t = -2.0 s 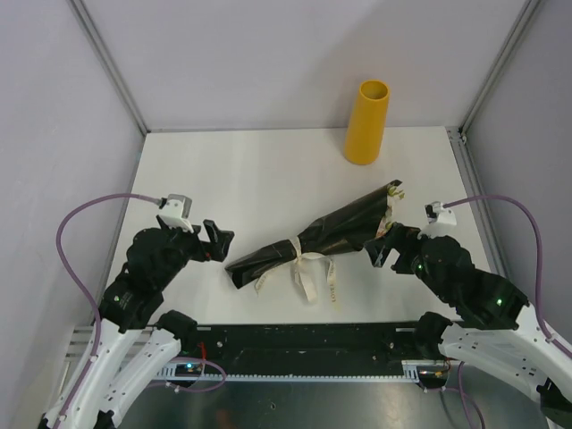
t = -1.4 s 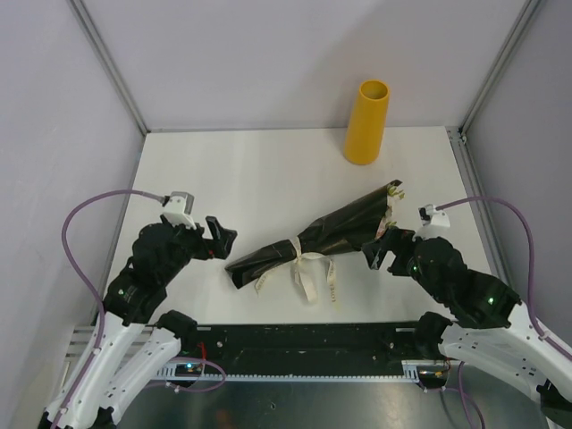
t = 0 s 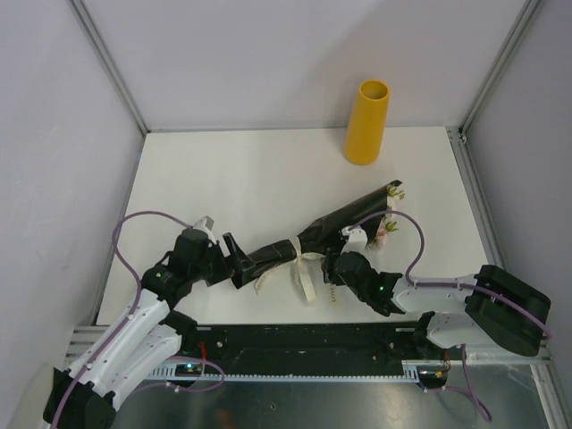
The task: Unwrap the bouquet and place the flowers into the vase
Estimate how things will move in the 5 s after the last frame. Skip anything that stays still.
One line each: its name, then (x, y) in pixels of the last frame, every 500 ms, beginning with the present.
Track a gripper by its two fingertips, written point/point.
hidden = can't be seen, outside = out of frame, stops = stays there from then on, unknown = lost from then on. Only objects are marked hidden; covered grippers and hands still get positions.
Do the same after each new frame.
black wrapping paper: (322, 235) (322, 235) (329, 232) (343, 240) (345, 239) (345, 238) (345, 239) (344, 236) (339, 232) (336, 229) (333, 228)
cream ribbon: (301, 269) (302, 269) (309, 268) (331, 278) (335, 278) (337, 280) (338, 281) (343, 274) (355, 254) (367, 237) (369, 234)
bunch of pink and white flowers: (341, 228) (341, 228) (347, 224) (361, 225) (362, 222) (362, 221) (362, 222) (360, 220) (355, 218) (352, 217) (349, 216)
robot's left gripper: (232, 273)/(253, 263) (239, 270)/(246, 266) (242, 267)/(242, 267) (237, 267)/(248, 262) (266, 261)/(285, 264) (280, 280)/(299, 289) (300, 273)/(321, 287) (305, 283)/(305, 284) (293, 274)/(293, 274) (284, 268)/(284, 268) (282, 267)/(282, 267)
robot's right gripper: (323, 265)/(337, 264) (334, 265)/(334, 265) (345, 251)/(345, 251) (355, 249)/(355, 249) (352, 248)/(352, 248) (359, 250)/(359, 250) (357, 250)/(357, 250) (361, 246)/(361, 246) (404, 216)/(404, 216) (455, 197)/(455, 197) (466, 191)/(466, 191)

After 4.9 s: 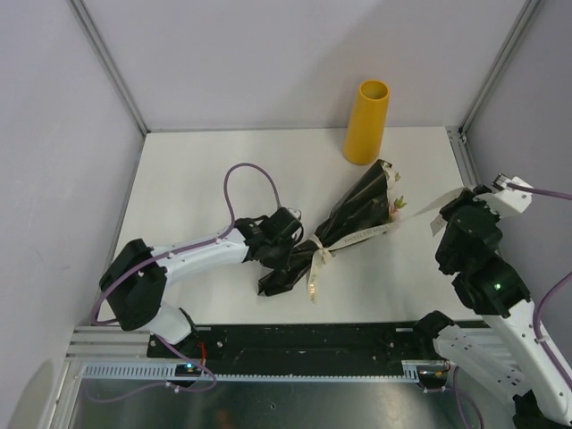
black wrapping paper: (333, 228) (328, 227) (328, 227) (328, 227) (327, 226) (326, 225) (324, 226) (322, 227) (320, 228) (318, 230) (317, 231)
cream ribbon: (368, 234) (375, 233) (346, 243) (353, 248) (368, 248) (369, 249) (370, 253) (371, 257) stops
bunch of pink and white flowers: (350, 216) (344, 215) (344, 213) (344, 212) (343, 212) (342, 211) stops
robot's left gripper: (283, 267)/(283, 267) (278, 266)/(278, 266) (281, 266)/(281, 266) (284, 268)/(284, 268) (284, 267)/(284, 267) (281, 267)/(281, 267) (280, 267)/(280, 267) (281, 268)/(281, 268) (280, 267)/(284, 268) (270, 254)/(289, 256) (273, 237)/(292, 238)
robot's right gripper: (467, 189)/(467, 189) (492, 193)/(492, 193) (409, 209)/(427, 218) (321, 260)/(334, 259) (313, 260)/(316, 260) (370, 244)/(370, 244) (387, 237)/(403, 246) (322, 237)/(334, 235) (314, 243)/(321, 240) (316, 240)/(316, 240) (308, 231)/(308, 231)

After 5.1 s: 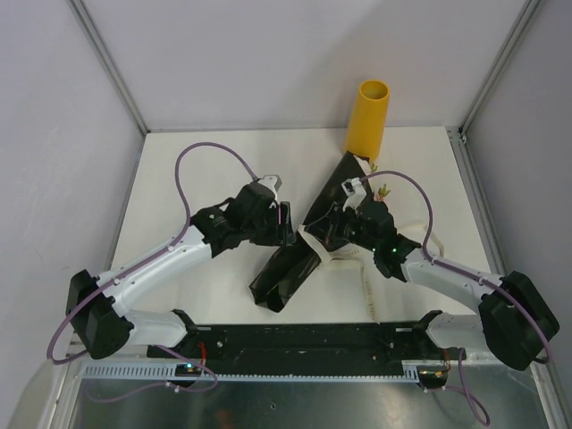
black wrapping paper: (316, 231) (311, 231) (310, 231) (309, 233) (307, 235) (308, 240) (311, 245) (314, 247) (314, 248) (315, 251) (316, 253)
cream ribbon: (366, 258) (365, 258) (365, 258) (362, 258) (355, 256) (349, 253) (343, 251) (338, 249) (328, 238) (285, 206) (245, 181)
robot's left gripper: (275, 237)/(294, 238) (278, 239)/(296, 241) (275, 242)/(292, 243) (266, 238)/(284, 238) (275, 228)/(294, 227) (273, 218)/(290, 221) (285, 199)/(299, 213) (299, 201)/(299, 201) (292, 186)/(292, 186) (259, 145)/(259, 145) (196, 101)/(196, 101)
robot's right gripper: (306, 228)/(306, 228) (313, 229)/(325, 229) (317, 252)/(330, 248) (320, 246)/(320, 246) (308, 229)/(308, 229) (299, 213)/(299, 213) (301, 211)/(301, 211) (306, 211)/(310, 212) (324, 210)/(336, 213) (328, 224)/(338, 228) (331, 228)/(341, 232)

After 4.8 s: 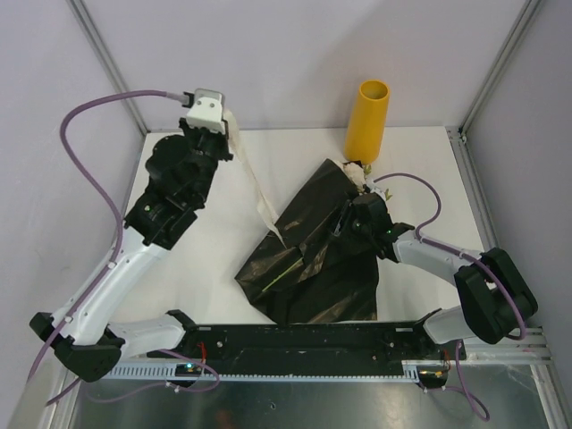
cream ribbon: (255, 183) (227, 177) (200, 171) (170, 196) (168, 212) (174, 211) (179, 206) stops
robot's left gripper: (222, 116)/(222, 116) (155, 82)/(155, 82) (50, 4)/(50, 4) outside (148, 50)/(148, 50) (187, 141)/(218, 140) (261, 201)/(287, 213) (290, 232)/(310, 248) (310, 241)/(328, 259) (316, 242)/(324, 249) (316, 238)/(316, 238)
robot's right gripper: (331, 228)/(341, 232) (333, 217)/(344, 221) (342, 213)/(359, 218) (341, 218)/(359, 222) (347, 221)/(370, 228) (348, 231)/(371, 239) (347, 228)/(364, 236) (343, 221)/(343, 221) (336, 215)/(336, 215) (335, 216)/(335, 216) (349, 212)/(357, 223)

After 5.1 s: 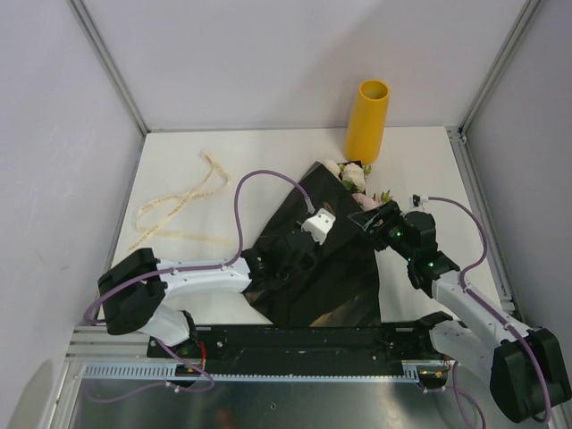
bunch of pink and white flowers: (333, 215) (333, 215) (333, 215) (333, 215) (333, 215) (333, 215) (334, 215) (334, 215) (337, 215) (342, 211) (350, 208)
robot's left gripper: (317, 238)/(317, 238) (326, 245)/(339, 257) (331, 251)/(335, 256) (320, 246)/(320, 246) (317, 243)/(317, 243) (305, 247)/(315, 254) (304, 245)/(320, 258) (310, 242)/(323, 253) (312, 240)/(312, 240) (311, 238)/(311, 238) (301, 235)/(301, 235)
robot's right gripper: (351, 215)/(358, 227) (365, 217)/(378, 233) (367, 226)/(381, 243) (358, 234)/(368, 251) (342, 233)/(349, 249) (334, 225)/(339, 239) (337, 222)/(339, 232) (338, 228)/(339, 231) (344, 224)/(344, 224) (362, 214)/(362, 214) (380, 207)/(380, 207)

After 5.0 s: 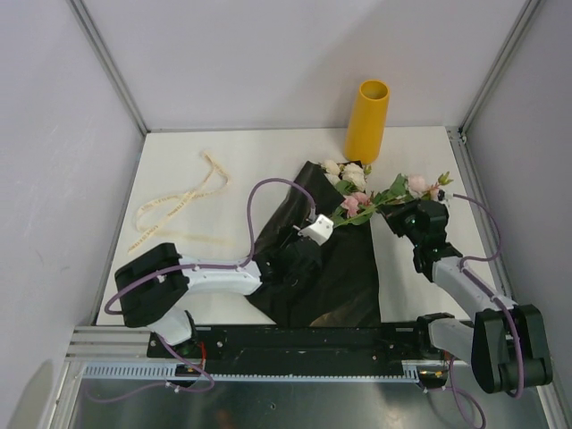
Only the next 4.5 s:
black wrapping paper: (316, 253) (307, 242) (296, 239) (291, 241) (290, 241) (290, 241) (289, 241) (289, 242) (287, 244) (285, 245)
bunch of pink and white flowers: (350, 208) (349, 208) (339, 209) (328, 210) (322, 210) (326, 212) stops
robot's left gripper: (300, 234)/(300, 234) (259, 204)/(259, 204) (216, 191)/(230, 189) (197, 188)/(222, 184) (194, 213)/(221, 212) (183, 211)/(211, 208) (160, 212)/(189, 205) stops
robot's right gripper: (381, 207)/(381, 207) (379, 210)/(379, 210) (354, 217)/(354, 217) (335, 205)/(335, 205) (320, 209)/(321, 211) (306, 209)/(316, 215) (243, 243)/(251, 244) (223, 273)/(230, 273) (227, 285)/(233, 284) (223, 290)/(230, 289)

